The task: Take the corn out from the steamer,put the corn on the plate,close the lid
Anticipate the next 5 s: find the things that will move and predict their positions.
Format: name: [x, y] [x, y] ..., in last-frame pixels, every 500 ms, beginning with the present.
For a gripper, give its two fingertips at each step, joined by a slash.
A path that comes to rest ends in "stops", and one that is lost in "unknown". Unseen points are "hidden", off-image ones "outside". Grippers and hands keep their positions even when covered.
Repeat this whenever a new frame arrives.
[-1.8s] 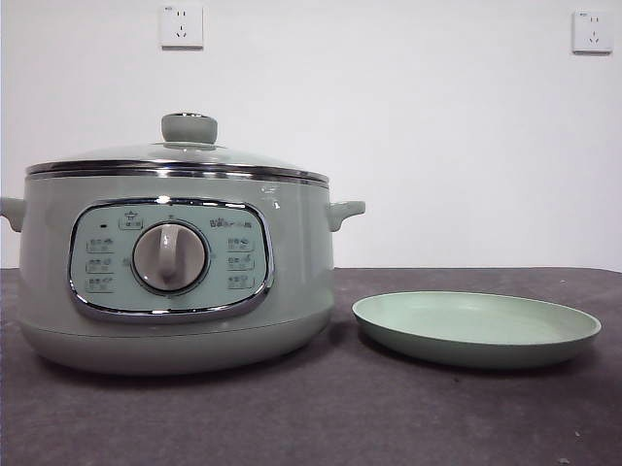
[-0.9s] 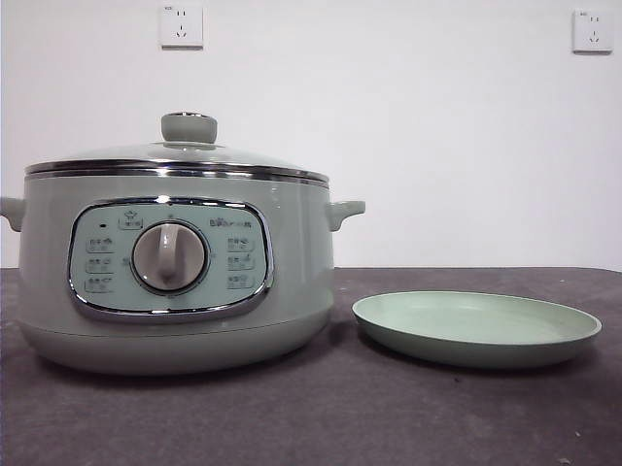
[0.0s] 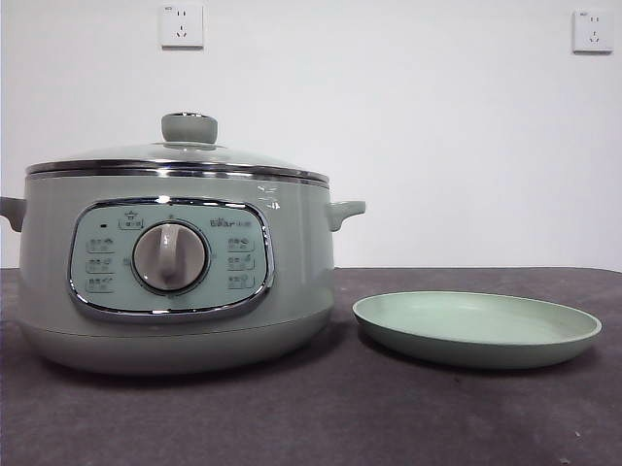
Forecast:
glass lid with knob: [179, 155] [179, 155] [179, 155] [179, 155] [179, 155] [179, 155] [167, 137] hidden hidden hidden hidden
left gripper: outside [28, 10]/[33, 2] [83, 39]/[113, 19] [137, 72]/[186, 44] [169, 116]/[220, 98] [165, 141]/[213, 128] [157, 113]/[201, 103] outside outside outside outside
right gripper: outside [571, 20]/[578, 30] [550, 13]/[589, 61] [534, 7]/[598, 84] [534, 8]/[599, 85] [535, 11]/[602, 86] [484, 1]/[542, 66] [308, 50]/[379, 105] [196, 137]/[275, 163] [155, 214]/[239, 228] [167, 255]/[210, 261]

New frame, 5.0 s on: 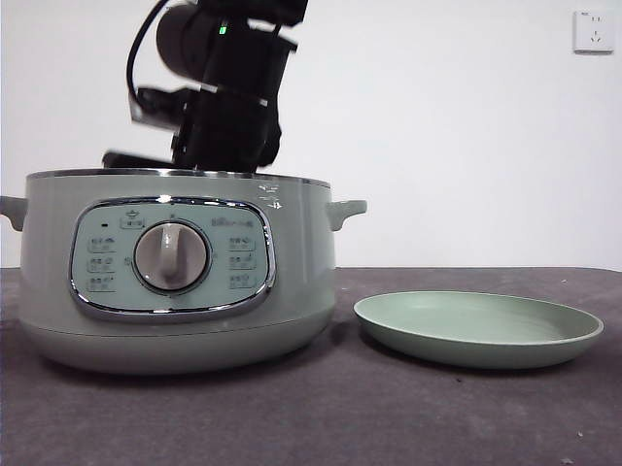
glass lid with knob: hidden hidden hidden [70, 3] [76, 8] [83, 5] [98, 14] [122, 53] [159, 115] [178, 150] [179, 155]
yellow corn cob: hidden hidden [277, 114] [402, 119] [437, 234] [449, 289] [457, 313] stops
left gripper: outside outside outside outside outside outside outside [113, 21]/[165, 29] [146, 78]/[195, 82] [170, 127]/[215, 123] [169, 137]/[214, 129]
right gripper: [165, 257]/[209, 264] [199, 189]/[240, 183] [257, 130]/[294, 114] [381, 139]/[417, 119] [417, 258]/[451, 238] [428, 311]/[464, 294] [425, 317]/[488, 308] [426, 209]/[504, 212] [444, 108]/[524, 121] [460, 84]/[542, 97] [465, 86]/[546, 99]

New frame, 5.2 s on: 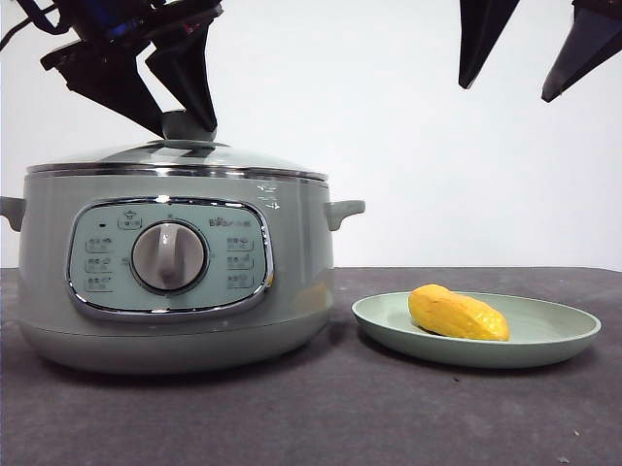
left gripper: [167, 138]/[213, 129] [165, 135]/[211, 126] [90, 6]/[131, 0] outside [2, 35]/[6, 26] outside outside outside outside outside outside
right gripper: [465, 86]/[546, 99] [465, 85]/[546, 98] [491, 24]/[550, 37] [555, 9]/[564, 12] [576, 22]/[582, 31] [579, 27]/[586, 37] stops

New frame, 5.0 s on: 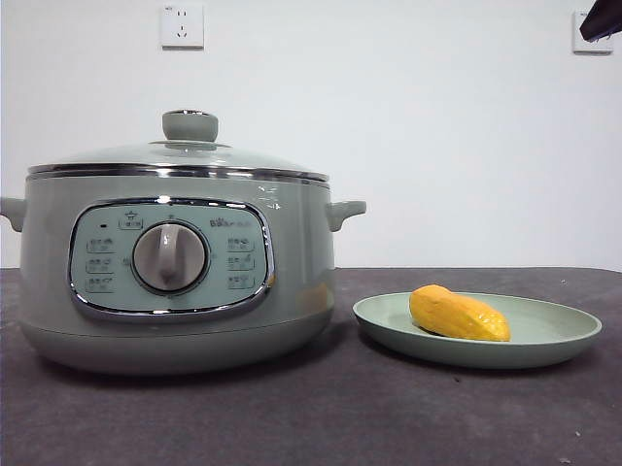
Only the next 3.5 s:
right gripper: [581, 30]/[588, 40] [613, 16]/[619, 26] outside outside outside outside outside outside

